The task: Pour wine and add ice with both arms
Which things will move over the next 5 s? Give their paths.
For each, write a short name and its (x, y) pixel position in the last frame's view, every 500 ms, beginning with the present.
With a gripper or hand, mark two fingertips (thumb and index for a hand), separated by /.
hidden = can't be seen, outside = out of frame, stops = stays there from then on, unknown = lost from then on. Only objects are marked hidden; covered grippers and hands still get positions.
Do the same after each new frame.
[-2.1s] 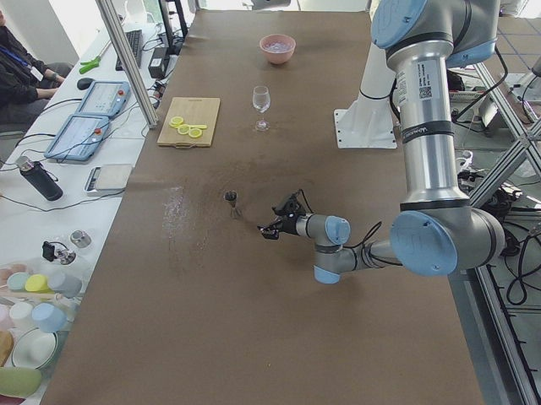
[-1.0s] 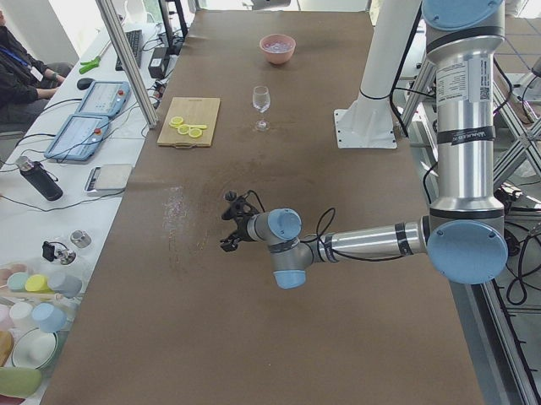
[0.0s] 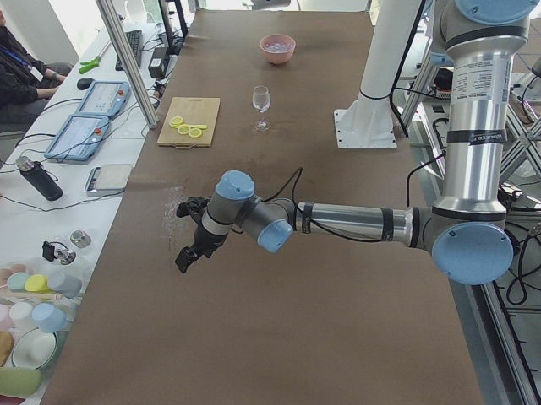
robot's left gripper: (183, 269)/(206, 256) (174, 298)/(198, 283) (213, 314)/(226, 286) (222, 301)/(226, 270) (219, 289)/(222, 258) (217, 287)/(221, 256) stops
robot's right gripper: (269, 3)/outside (269, 3)/outside (269, 3)/outside (269, 3)/outside (266, 3)/outside (268, 15)/(270, 8) (270, 31)/(273, 23) (269, 45)/(272, 37) (270, 49)/(273, 42) (275, 51)/(277, 44) (277, 50)/(279, 45)

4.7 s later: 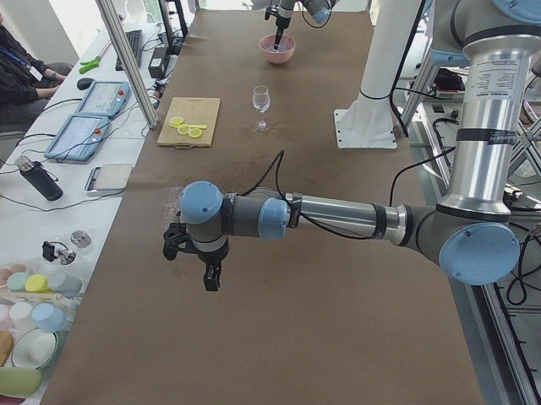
clear ice cube: (277, 47) (277, 47) (277, 47) (277, 47) (277, 47) (277, 47) (275, 46) (272, 42) (268, 39) (259, 40) (254, 47)
hand on the right: (63, 77)/(68, 79) (60, 73)/(66, 74) (57, 69)/(65, 69) (47, 59)/(53, 57) (30, 42)/(32, 38) (13, 25)/(11, 19) (7, 18)/(4, 10) (12, 20)/(10, 11) (17, 22)/(15, 12) (43, 38)/(45, 30) (63, 51)/(68, 47)
robot's right gripper: (275, 51)/(278, 44) (278, 48)/(279, 46) (279, 47)/(279, 47) (278, 48)/(279, 46) (278, 50)/(280, 43) (278, 51)/(280, 45) (278, 50)/(279, 48) (276, 49)/(277, 46) (270, 41)/(270, 40) (258, 40)/(259, 39) (253, 47)/(254, 45)

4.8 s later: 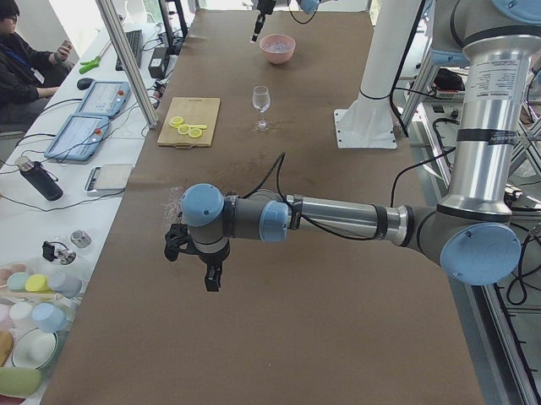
clear ice cube: (253, 42) (256, 55) (259, 67) (260, 76) (262, 84) (262, 88) (261, 89) (260, 89) (260, 99) (261, 107) (261, 107)
robot's right gripper: (254, 43)/(254, 42) (256, 54)/(257, 52) (259, 69)/(261, 66) (259, 83)/(261, 80) (262, 88)/(263, 85) (262, 90)/(264, 87) (261, 92)/(263, 88) (261, 90)/(262, 87) (260, 89)/(262, 85) (257, 85)/(262, 75) (242, 60)/(248, 51)

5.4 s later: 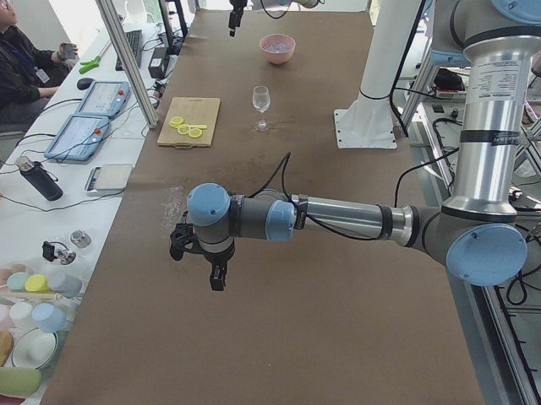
robot's right gripper: (233, 37)/(237, 29) (241, 14)/(241, 5) (262, 3)/outside (283, 7)/outside (286, 9)/(285, 1) (285, 7)/outside (284, 5)/outside stops

